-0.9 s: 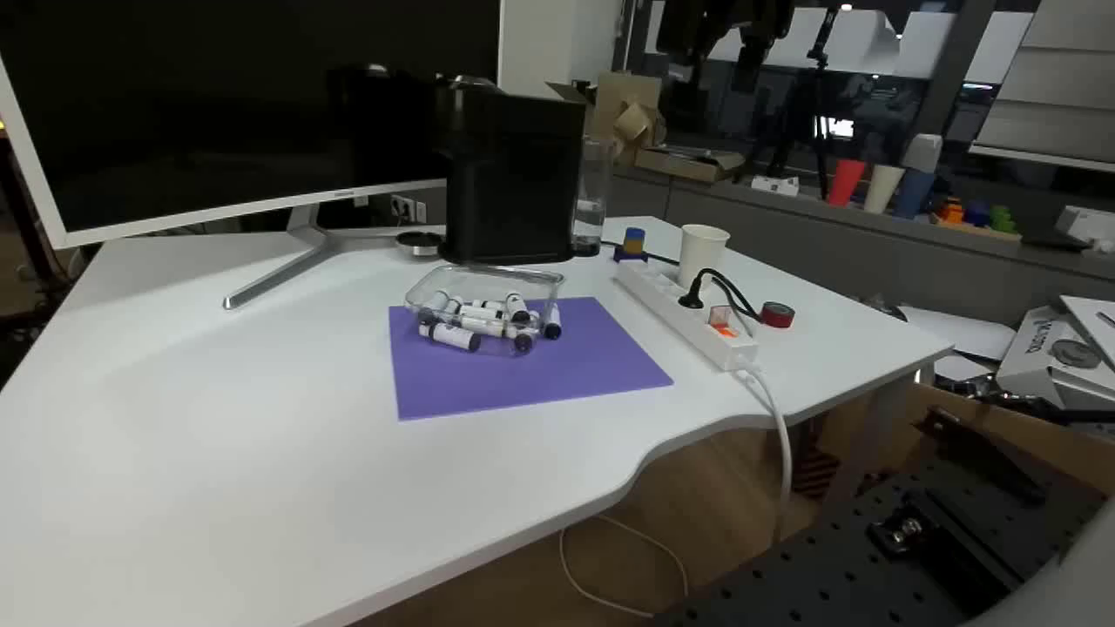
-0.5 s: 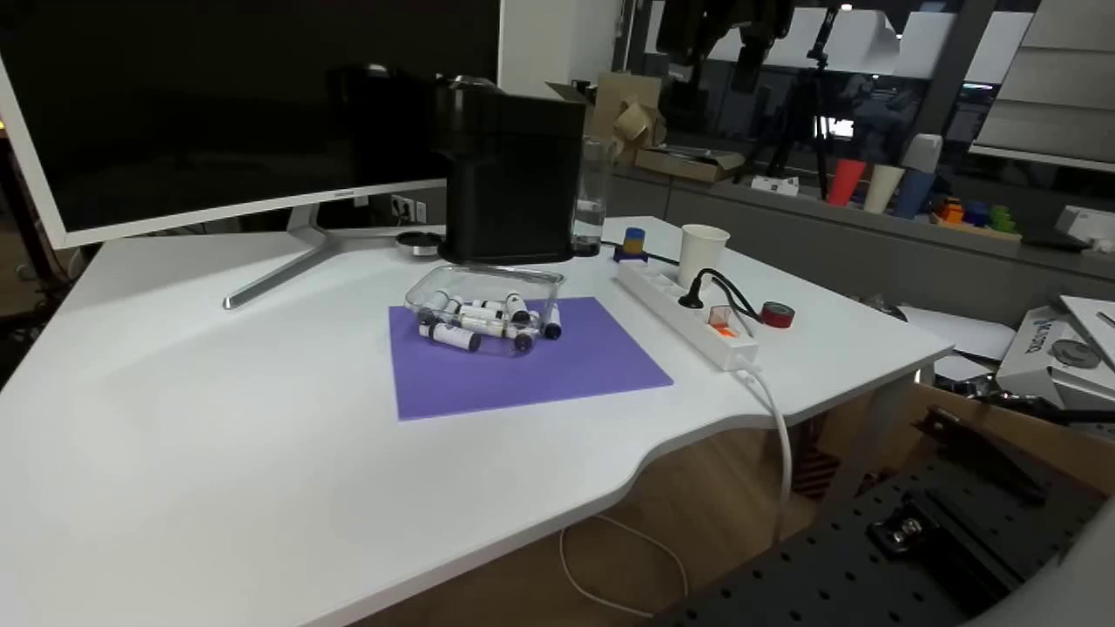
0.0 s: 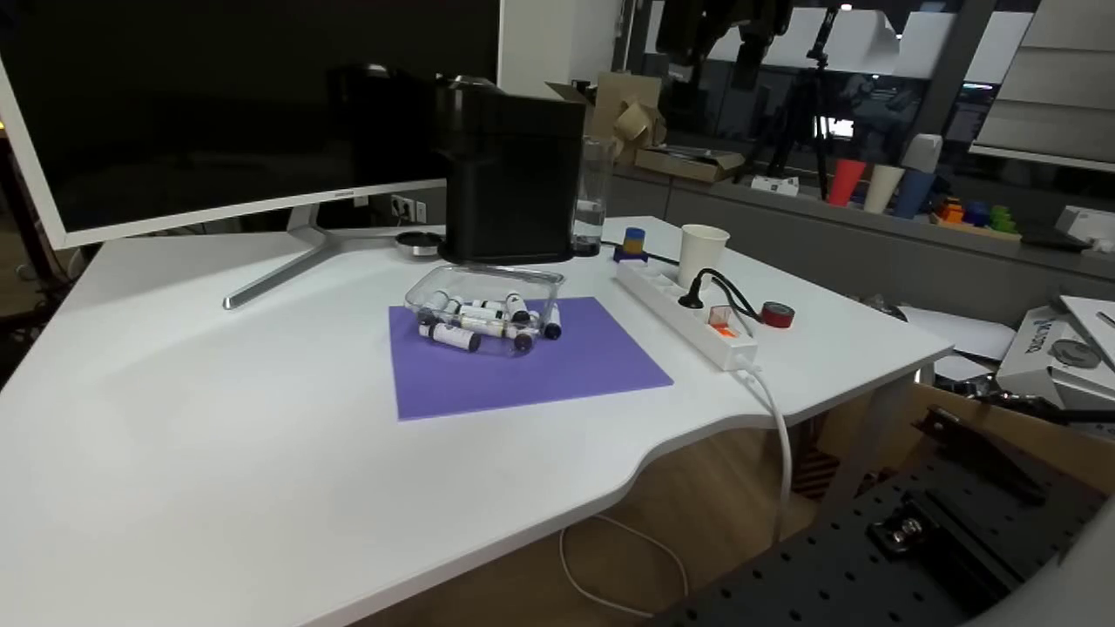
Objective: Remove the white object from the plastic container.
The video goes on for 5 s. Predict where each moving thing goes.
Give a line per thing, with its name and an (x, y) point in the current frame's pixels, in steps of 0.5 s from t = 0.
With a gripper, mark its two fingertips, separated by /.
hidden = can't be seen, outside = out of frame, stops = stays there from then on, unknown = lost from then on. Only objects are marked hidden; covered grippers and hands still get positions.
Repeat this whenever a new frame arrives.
black two-finger gripper: (681, 78)/(742, 87) (694, 126)/(750, 115) (641, 196)/(699, 179) (594, 250)/(653, 229) (567, 267)/(627, 248) (540, 285)/(601, 267) (521, 295)/(581, 278) (504, 302)/(564, 284) (488, 309)/(548, 290) (493, 313)/(543, 298) (494, 311)/(530, 300)

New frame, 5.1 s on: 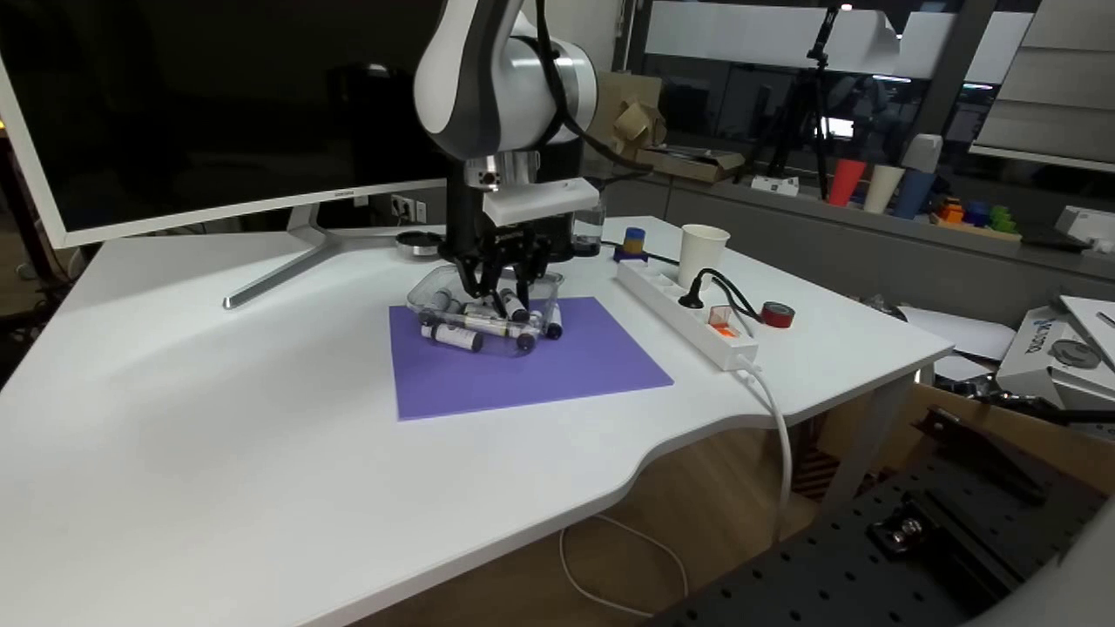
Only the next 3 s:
white vial with dark cap: (512, 305) (510, 297) (543, 251) (614, 239) (646, 287) (634, 319) (624, 333)
black two-finger gripper: (493, 308)/(524, 300) (496, 301)/(515, 290) (531, 255)/(549, 243) (602, 243)/(621, 232) (632, 289)/(653, 280) (620, 322)/(641, 313) (602, 321)/(645, 310)

